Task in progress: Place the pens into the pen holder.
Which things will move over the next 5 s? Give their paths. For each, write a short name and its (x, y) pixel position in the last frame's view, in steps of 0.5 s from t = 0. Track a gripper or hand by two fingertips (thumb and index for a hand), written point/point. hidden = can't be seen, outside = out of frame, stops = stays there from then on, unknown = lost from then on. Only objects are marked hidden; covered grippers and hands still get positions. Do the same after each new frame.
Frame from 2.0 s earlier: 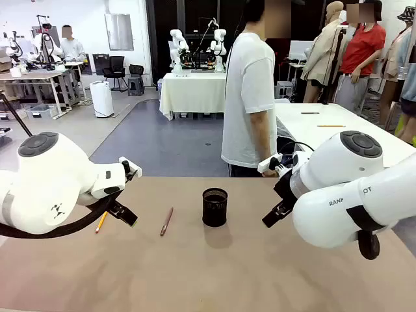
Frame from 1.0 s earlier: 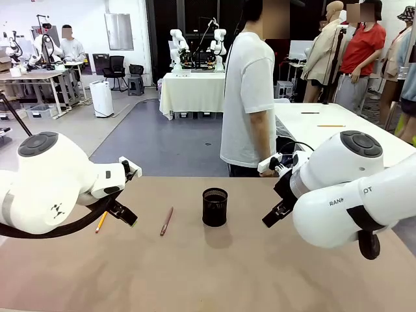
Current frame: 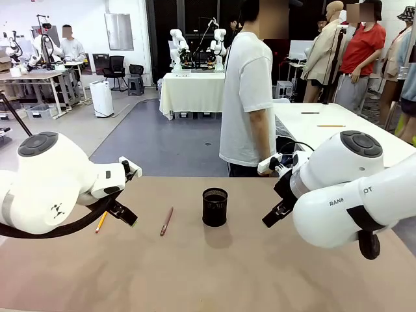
robot's left gripper: (134, 224)/(113, 210) (146, 211)/(129, 193) (146, 213)/(129, 196) (146, 213)/(129, 196) (152, 229)/(136, 211) (138, 205)/(127, 190) (118, 185)/(111, 172) (108, 166)/(100, 154) (112, 157)/(104, 144) stops
robot's right gripper: (287, 209)/(266, 225) (303, 206)/(283, 226) (305, 207)/(284, 226) (303, 207)/(282, 226) (286, 210)/(266, 228) (277, 194)/(258, 209) (306, 168)/(292, 181) (328, 154)/(318, 164) (345, 144)/(335, 154) (347, 142)/(337, 153) (348, 143)/(338, 153)

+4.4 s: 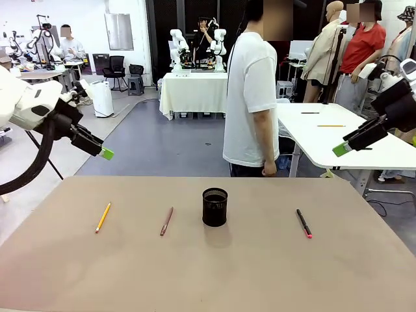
maroon pen: (310, 113) (310, 113) (310, 113) (310, 113) (310, 113) (310, 113) (310, 113) (310, 113) (309, 112) (308, 107) (304, 108)
hand on the left: (276, 172)/(272, 175) (276, 172)/(272, 175) (276, 172)/(272, 175) (276, 171)/(272, 175) (276, 171)/(272, 175) (276, 170)/(272, 174) (276, 169)/(272, 173) (269, 169)/(265, 173) (262, 170)/(257, 174) (284, 141)/(280, 146) (301, 116)/(299, 121)
robot's left gripper: (111, 156)/(102, 144) (111, 157)/(103, 144) (111, 157)/(103, 144) (111, 157)/(103, 144) (107, 173)/(96, 162) (108, 171)/(85, 165) (109, 173)/(86, 166) (103, 180)/(79, 174) (114, 196)/(89, 193) (118, 207)/(94, 205) (117, 213)/(93, 212)

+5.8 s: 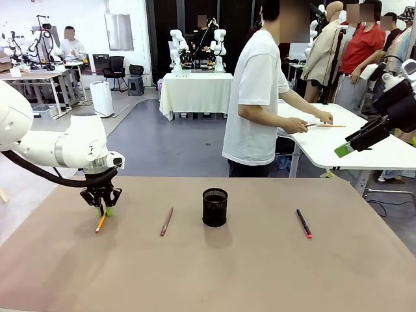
yellow pencil: (103, 218) (110, 212) (122, 188) (141, 157) (155, 140) (163, 144) (199, 157) (217, 173) (217, 175) (218, 187) (220, 199)
yellow pencil: (332, 126) (328, 120) (311, 111) (298, 107) (294, 105) (292, 103) hidden (281, 106) (280, 105) stops
maroon pen: (306, 126) (307, 128) (304, 117) (297, 109) (294, 106) (293, 104) hidden (283, 104) (282, 103) (279, 103) (278, 104)
black pen with red end: (359, 149) (359, 149) (359, 149) (359, 149) (359, 149) (359, 149) (352, 142) (315, 113) (287, 101) (280, 103) (278, 103)
hand on the left: (307, 124)/(307, 129) (309, 127)/(308, 132) (308, 118)/(307, 123) (304, 109)/(303, 114) (313, 113)/(310, 118) (336, 131)/(335, 137) (346, 142)/(350, 145) (313, 116)/(312, 120) (285, 105)/(283, 109) (279, 115)/(276, 121) (280, 117)/(276, 123)
hand on the right: (326, 123)/(332, 124) (325, 119)/(330, 119) (310, 108)/(311, 110) (298, 103)/(299, 107) (295, 104)/(296, 108) (295, 104)/(294, 109) outside (286, 103)/(285, 108) (280, 102)/(281, 107) stops
robot's left gripper: (109, 215)/(101, 214) (109, 213)/(107, 213) (129, 183)/(128, 184) (146, 149)/(145, 149) (159, 134)/(158, 134) (162, 137)/(161, 137) (201, 151)/(201, 150) (218, 170)/(218, 169) (218, 172)/(218, 171) (217, 177)/(216, 170) (209, 172)/(208, 160)

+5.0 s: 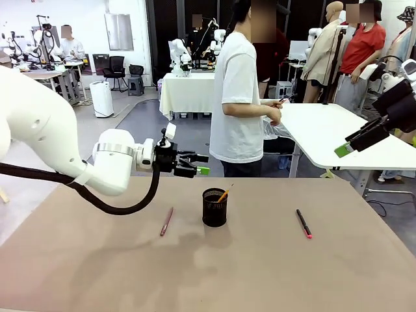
yellow pencil: (276, 105) (261, 112) (242, 122) (213, 148) (198, 178) (208, 198) stops
maroon pen: (278, 104) (263, 110) (247, 121) (243, 128) (251, 131) (259, 134) (243, 134) (216, 166) (204, 189) (207, 195) (211, 201)
black pen with red end: (278, 103) (264, 110) (248, 121) (244, 128) (252, 131) (260, 133) (250, 134) (258, 136) (258, 140) (247, 144) (235, 148)
hand on the left: (280, 117)/(276, 123) (269, 115)/(267, 120) (248, 120)/(248, 124) (209, 138)/(213, 143) (184, 163)/(193, 164) (203, 167)/(211, 165) (232, 132)/(231, 137) (209, 158)/(212, 161) (203, 169)/(207, 170) (217, 157)/(220, 156) (231, 144)/(233, 142)
hand on the right: (281, 102)/(281, 107) (266, 106)/(268, 112) (249, 117)/(247, 124) (244, 124)/(240, 131) (252, 127)/(247, 132) (260, 129)/(254, 136) (251, 131)/(244, 138) (257, 133)/(254, 142) (264, 135)/(263, 146) (263, 139)/(265, 151) (263, 143)/(266, 157)
robot's left gripper: (209, 172)/(208, 160) (198, 169)/(195, 158) (154, 170)/(154, 156) (115, 149)/(119, 135) (93, 135)/(96, 119) stops
robot's right gripper: (348, 143)/(338, 153) (348, 143)/(338, 154) (348, 143)/(338, 154) (348, 143)/(338, 154) (349, 143)/(338, 154) (349, 143)/(338, 154) (349, 143)/(338, 154) (349, 143)/(338, 154) (348, 144)/(337, 154) (325, 162)/(305, 167) (327, 178)/(302, 185)

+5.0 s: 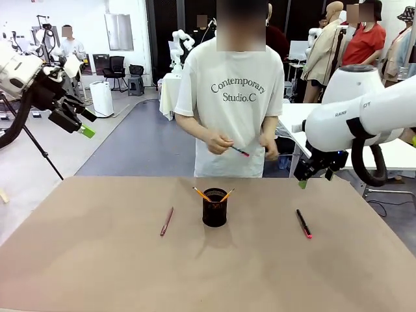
black pen with red end: (304, 224) (304, 224) (304, 224) (304, 224) (304, 224) (304, 224) (304, 224) (304, 224) (297, 211) (289, 199) (280, 184)
black pen with red end: (235, 148) (213, 177) (205, 191) (208, 195) (210, 199) stops
hand on the left: (231, 144)/(233, 142) (208, 169)/(213, 168) (198, 180)/(202, 180) (197, 180)/(198, 183) (196, 180)/(194, 186) (191, 178)/(188, 185) (186, 174)/(184, 181) (181, 169)/(181, 175) outside outside outside
hand on the right: (263, 143)/(266, 157) (268, 162)/(271, 170) (269, 171)/(272, 177) (268, 173)/(270, 180) (266, 176)/(268, 183) (261, 178)/(263, 184) (255, 172)/(256, 179) (249, 164)/(248, 172) outside outside outside
robot's right gripper: (327, 178)/(302, 185) (331, 194)/(304, 199) (331, 193)/(304, 199) (329, 200)/(303, 204) (321, 210)/(295, 213) (316, 212)/(291, 214) (315, 214)/(291, 216) (307, 216)/(297, 217) (304, 217)/(301, 217) (292, 206)/(289, 206) (273, 174)/(271, 173)

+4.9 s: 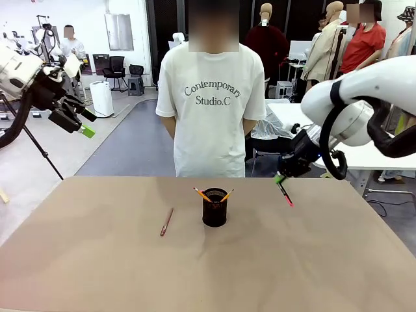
black pen with red end: (283, 189) (267, 161) (263, 147) (261, 146) (253, 151) (235, 162) (222, 168) (217, 183) (213, 200) stops
robot's right gripper: (277, 180)/(275, 179) (262, 148)/(261, 148) (260, 131)/(259, 131) (260, 133)/(259, 133) (248, 142)/(248, 142) (231, 154)/(231, 155) (218, 159)/(218, 160) (214, 165)/(214, 167) (215, 164)/(214, 169) (218, 161)/(217, 172) (223, 159)/(223, 171)

